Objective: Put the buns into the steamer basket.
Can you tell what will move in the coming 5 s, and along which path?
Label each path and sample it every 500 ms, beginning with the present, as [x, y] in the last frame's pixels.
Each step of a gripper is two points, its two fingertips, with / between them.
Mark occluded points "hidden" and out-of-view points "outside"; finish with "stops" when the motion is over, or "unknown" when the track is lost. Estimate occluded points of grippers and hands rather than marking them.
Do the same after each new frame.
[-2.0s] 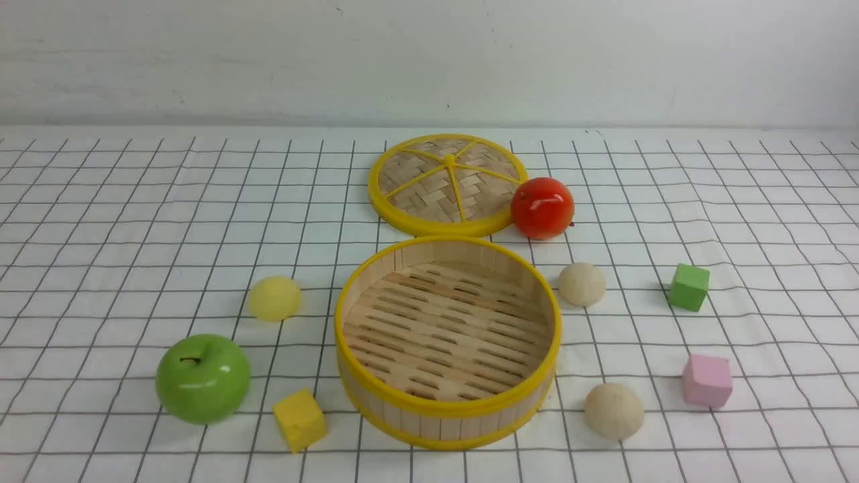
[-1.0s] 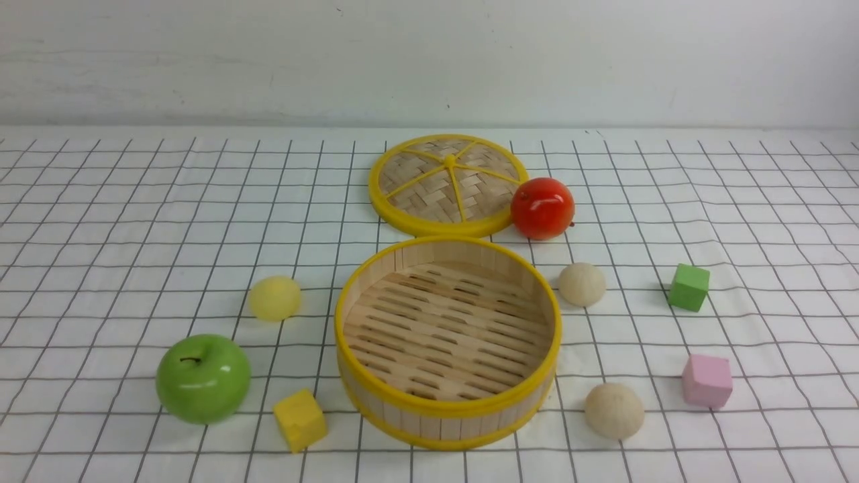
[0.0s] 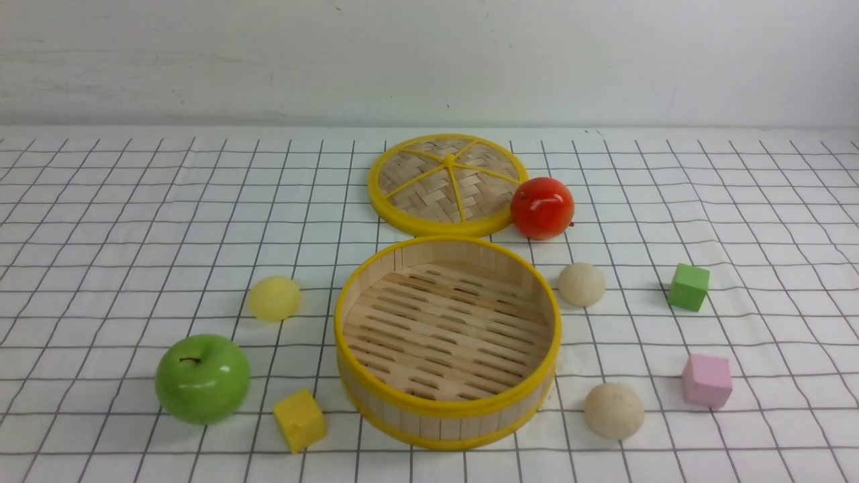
yellow bun: [274, 298] [274, 298] [274, 298] [274, 298] [274, 299] [305, 299] [357, 298] [410, 297] [420, 294] stops
robot's left gripper: outside outside [164, 279]/[193, 270] [250, 269]/[276, 267] [264, 289]/[287, 288] [269, 287]/[270, 287] [360, 237]/[361, 236] [415, 281]/[425, 279] [361, 203]/[411, 200] [45, 132]/[51, 132] outside

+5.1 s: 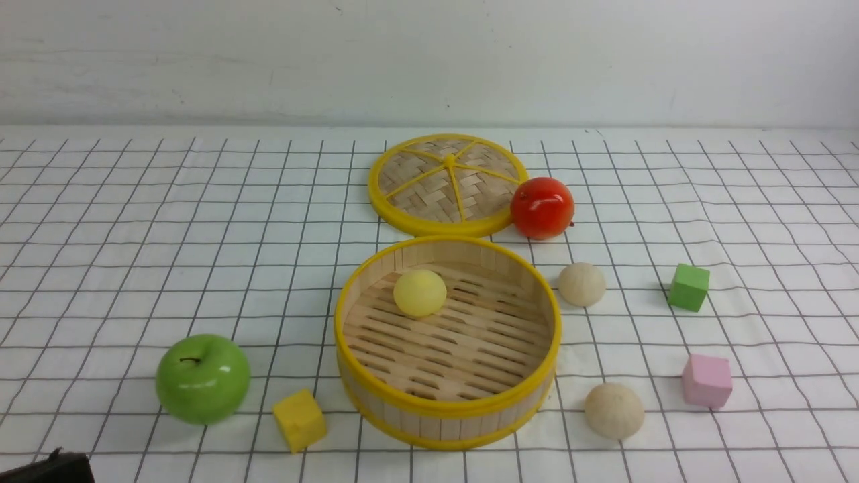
robot's left gripper: outside [64, 449]/[64, 449] outside outside stops
robot's right gripper: outside outside outside outside outside outside outside outside [797, 232]/[830, 232] [595, 404]/[621, 398] [598, 406]/[619, 400]

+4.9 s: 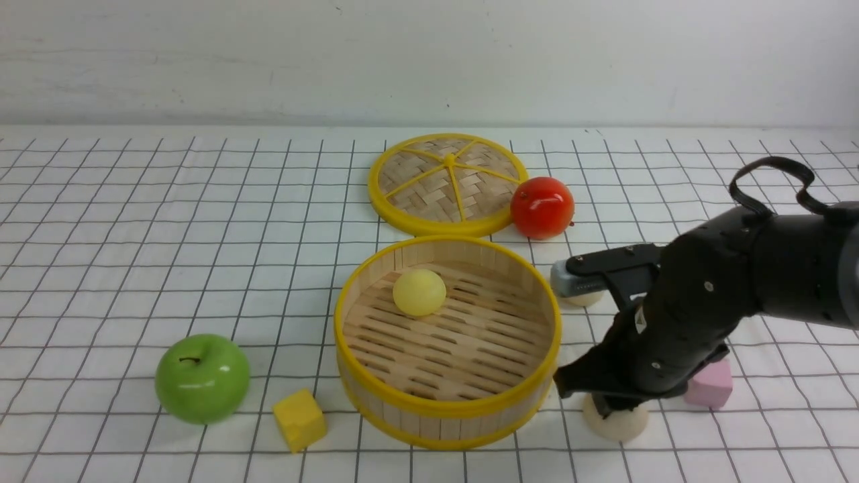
white bun: [615, 412] [623, 361] [478, 290] [450, 353] [438, 355] stops
white bun: [581, 284] [581, 284] [581, 284] hidden [581, 284] [570, 267] [557, 245] [541, 245] [521, 276] [501, 307] [501, 307]
robot's right gripper: [596, 404]/[621, 397] [619, 353]/[621, 352] [486, 279]/[488, 279] [443, 346]/[466, 341] [551, 230]/[591, 225] [577, 262]/[602, 258] [586, 258]/[587, 258] [509, 272]/[510, 272] [484, 288]/[514, 284] [610, 179]/[645, 172] [779, 186]/[779, 186]

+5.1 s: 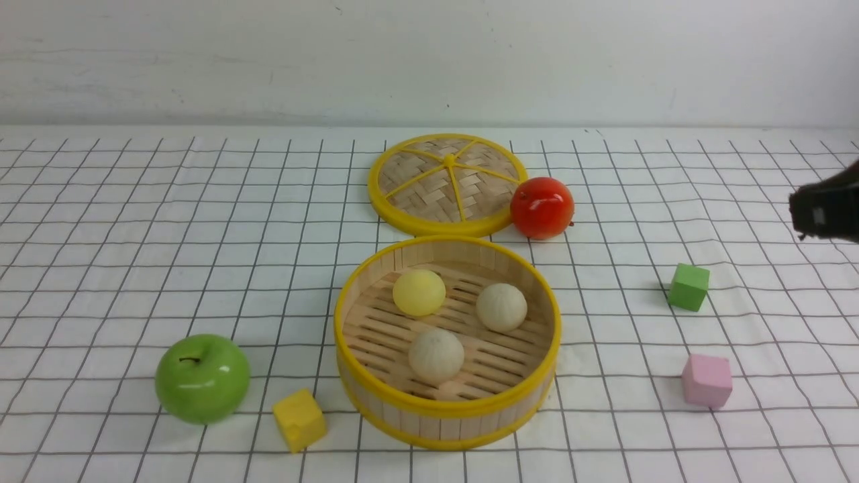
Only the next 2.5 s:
robot's right gripper: [795, 206]/[795, 206] outside outside outside stops

